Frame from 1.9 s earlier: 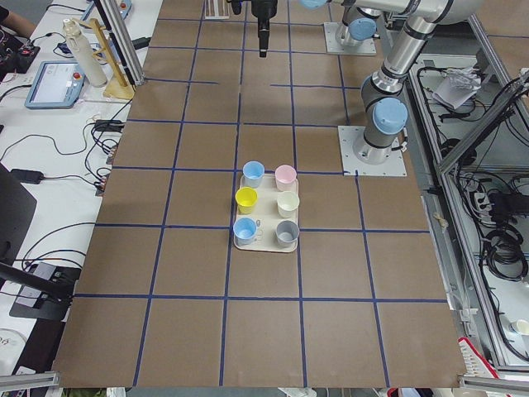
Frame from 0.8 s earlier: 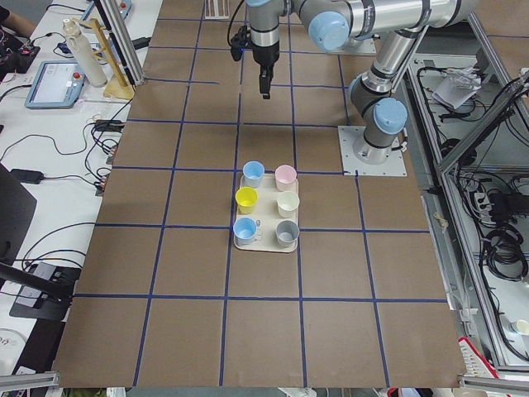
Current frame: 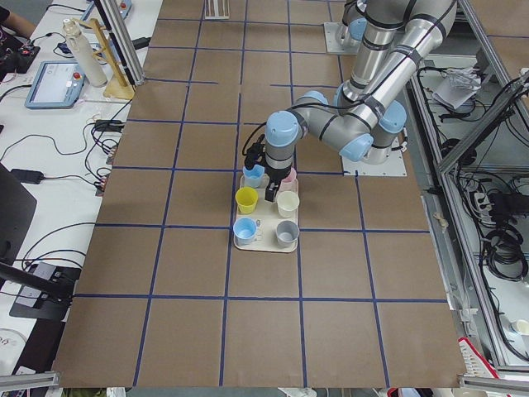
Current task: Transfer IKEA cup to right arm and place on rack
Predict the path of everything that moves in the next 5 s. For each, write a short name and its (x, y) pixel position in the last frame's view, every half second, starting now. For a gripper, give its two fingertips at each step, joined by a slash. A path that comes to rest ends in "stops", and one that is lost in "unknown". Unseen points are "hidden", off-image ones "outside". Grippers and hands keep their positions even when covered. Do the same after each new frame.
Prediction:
robot's left gripper: (273, 198)/(281, 177) (272, 212)/(281, 191) (273, 216)/(282, 195) (274, 216)/(282, 197) (275, 215)/(282, 200) (276, 213)/(281, 204) (277, 213)/(280, 206) (278, 210)/(278, 208) (277, 208)/(277, 208) (279, 194)/(279, 193) (273, 147)/(274, 147)

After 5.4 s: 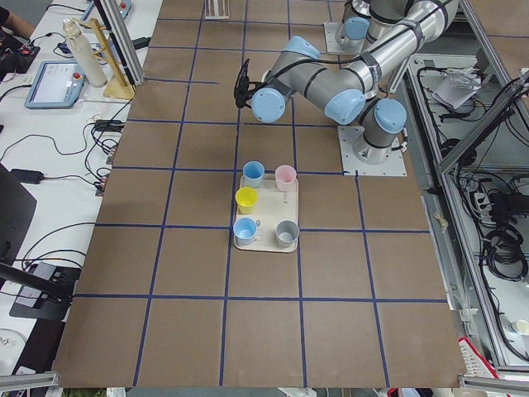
cream white cup: hidden (264, 22) (264, 16) (264, 8) (264, 3) stops
robot's left gripper: (272, 96)/(272, 95) (265, 44)/(265, 43) (263, 23)/(263, 22) (264, 15)/(264, 14) (264, 10)/(264, 9) (265, 7)/(264, 6) stops

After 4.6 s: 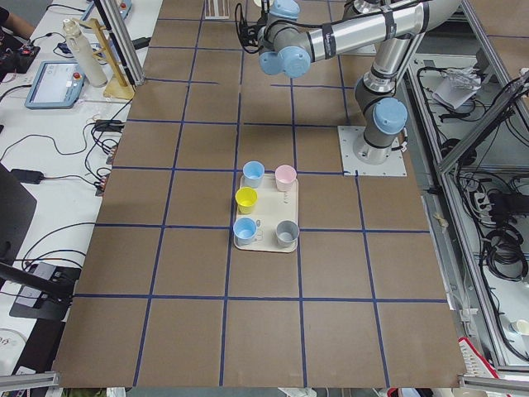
robot's left gripper: (264, 5)/(264, 4) (264, 5)/(264, 4) (264, 5)/(264, 4) (264, 6)/(264, 3) (265, 15)/outside (261, 19)/outside (263, 43)/(261, 17) (260, 72)/(262, 49) (247, 79)/(252, 62) (240, 66)/(244, 50) (242, 64)/(244, 48)

